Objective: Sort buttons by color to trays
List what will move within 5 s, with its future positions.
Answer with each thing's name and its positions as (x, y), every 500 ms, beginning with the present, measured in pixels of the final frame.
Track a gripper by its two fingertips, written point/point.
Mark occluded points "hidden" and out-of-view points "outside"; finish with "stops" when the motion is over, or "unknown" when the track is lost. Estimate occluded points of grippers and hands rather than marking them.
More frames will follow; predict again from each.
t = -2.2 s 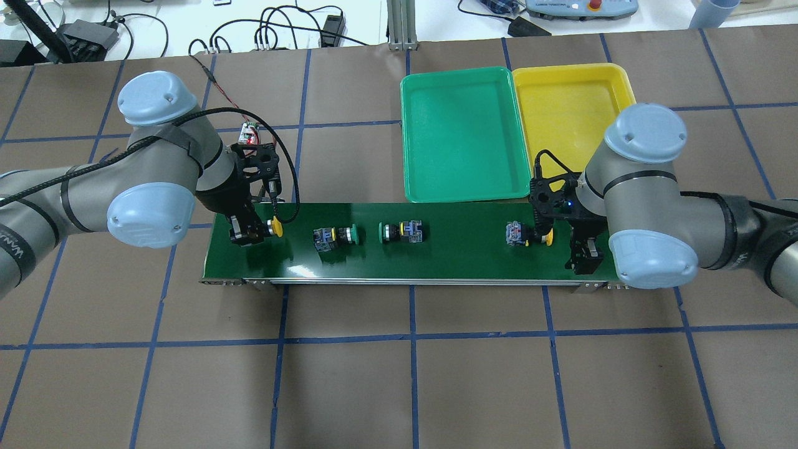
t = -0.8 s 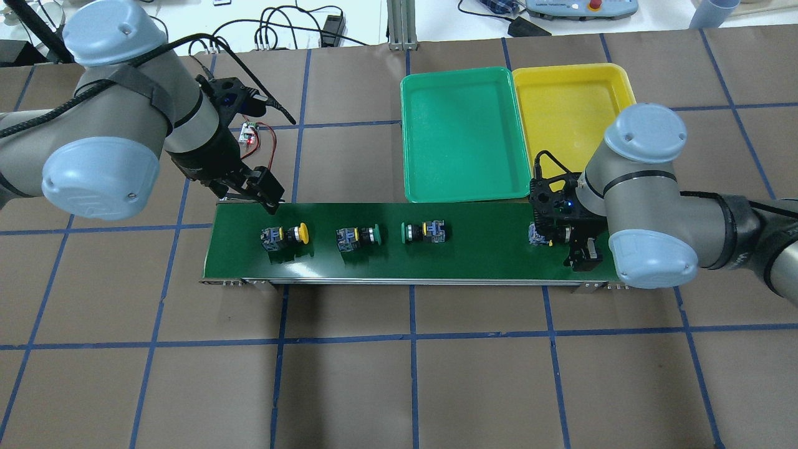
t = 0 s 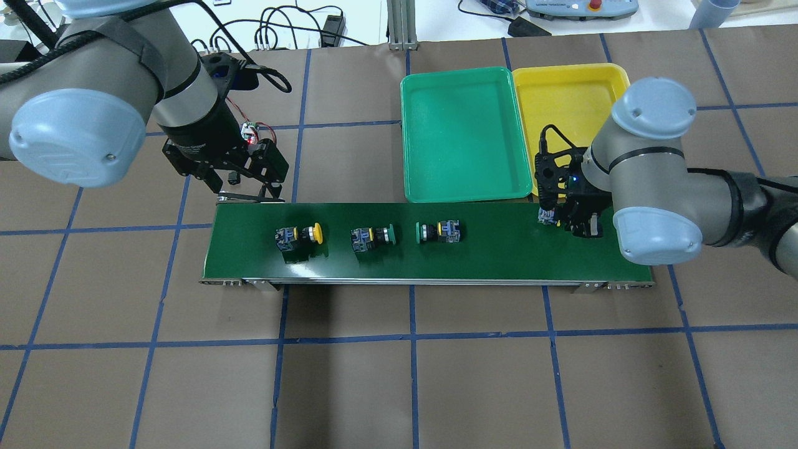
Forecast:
yellow-capped push button: (561, 215) (607, 153) (612, 146) (613, 145) (614, 145) hidden hidden hidden (614, 145) hidden hidden
yellow-capped push button: (299, 236) (308, 236) (317, 236) (327, 236) (336, 236) (345, 236) (354, 236) (363, 236) (373, 236) (383, 236) (392, 236)
green-capped push button: (439, 232) (448, 232) (457, 232) (466, 232) (475, 232) (484, 232) (494, 232) (503, 232) (513, 232) (520, 216) (524, 185)
green-capped push button: (374, 237) (382, 237) (392, 237) (401, 237) (411, 237) (420, 237) (429, 237) (438, 237) (449, 237) (459, 237) (467, 237)
robot's left gripper: (223, 189)/(277, 193) (221, 191)/(277, 191) (217, 189)/(274, 189) (216, 189)/(273, 189) (217, 188)/(274, 188) (214, 187)/(271, 186) (214, 186)/(271, 186) (213, 185)/(270, 185) stops
robot's right gripper: (569, 229)/(566, 213) (611, 167)/(611, 152) (640, 147)/(640, 133) (644, 150)/(642, 130) (644, 169)/(639, 130) (609, 217)/(600, 175) (562, 232)/(554, 189) (530, 243)/(524, 200) (527, 252)/(522, 210) (531, 238)/(530, 222) (530, 194)/(530, 178)

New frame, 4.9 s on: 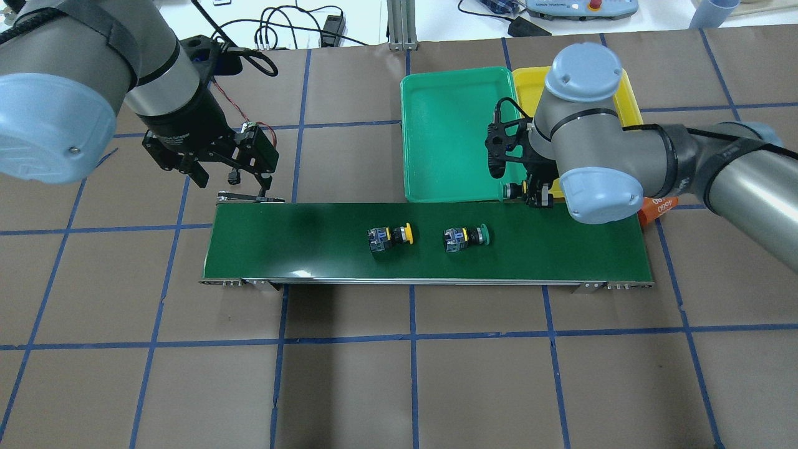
yellow-capped push button: (391, 236) (397, 236) (410, 236) (419, 236) (428, 236) (437, 236) (445, 236) (454, 236) (464, 236) (473, 236) (481, 236)
green-capped push button: (525, 191) (520, 158) (507, 153) (493, 167) stops
green-capped push button: (466, 237) (474, 237) (486, 237) (495, 237) (504, 237) (513, 237) (522, 237) (531, 237) (540, 237) (549, 236) (555, 229)
robot's right gripper: (531, 204)/(530, 189) (524, 155)/(523, 141) (515, 161)/(514, 148) (514, 172)/(510, 140) (541, 193)/(531, 154) (567, 242)/(557, 199) (563, 258)/(554, 215) (562, 259)/(553, 215) (559, 259)/(552, 215) (556, 258)/(550, 217) (555, 244)/(553, 228)

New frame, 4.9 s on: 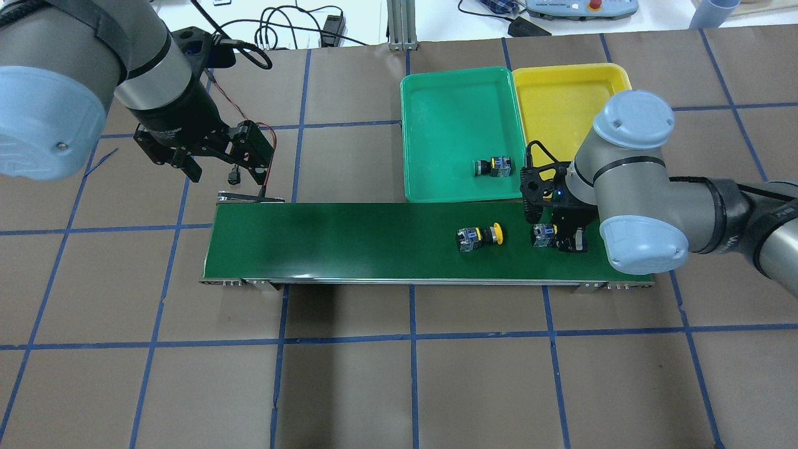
yellow-capped push button: (480, 236) (489, 236) (497, 236) (507, 236) (516, 236) (524, 236) (533, 236) (543, 236) (551, 236) (560, 236) (568, 220)
green-capped push button: (555, 234) (553, 197) (551, 159) (499, 147) (462, 151) (449, 163) stops
robot's right gripper: (555, 246)/(552, 228) (558, 213)/(557, 198) (558, 166)/(557, 152) (495, 153)/(492, 139) (453, 154)/(452, 141) (455, 165)/(451, 136) (509, 167)/(504, 128) (570, 212)/(560, 169) (581, 237)/(572, 193) (587, 259)/(571, 216) (588, 255)/(578, 230)

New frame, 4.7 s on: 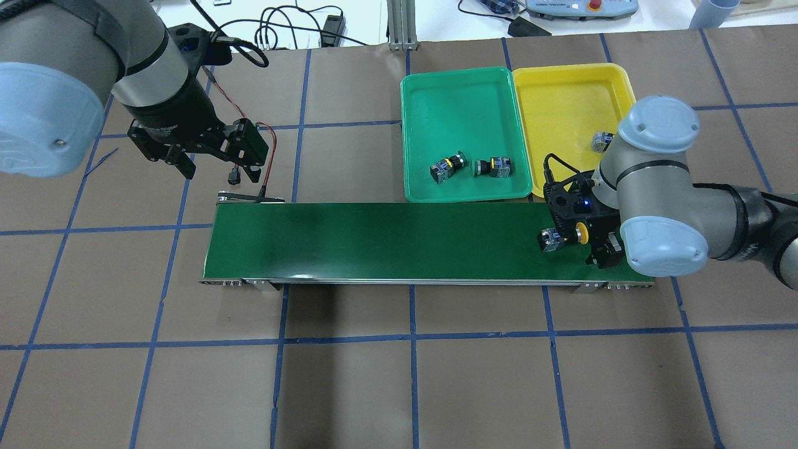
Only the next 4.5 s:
yellow-capped push button: (564, 236) (569, 212) (575, 189) (570, 145) stops
robot's left gripper: (196, 174)/(255, 177) (196, 174)/(255, 176) (195, 174)/(255, 176) (195, 174)/(255, 176) (195, 173)/(255, 176) (192, 174)/(252, 177) (187, 164)/(249, 166) (183, 154)/(246, 156) (192, 156)/(254, 156) (178, 157)/(241, 160)
robot's right gripper: (589, 261)/(573, 219) (588, 252)/(580, 233) (593, 215)/(586, 197) (587, 160)/(581, 143) (586, 164)/(574, 133) (593, 161)/(582, 121) (591, 183)/(593, 132) (577, 177)/(618, 139) (578, 159)/(645, 151) (585, 157)/(656, 158)

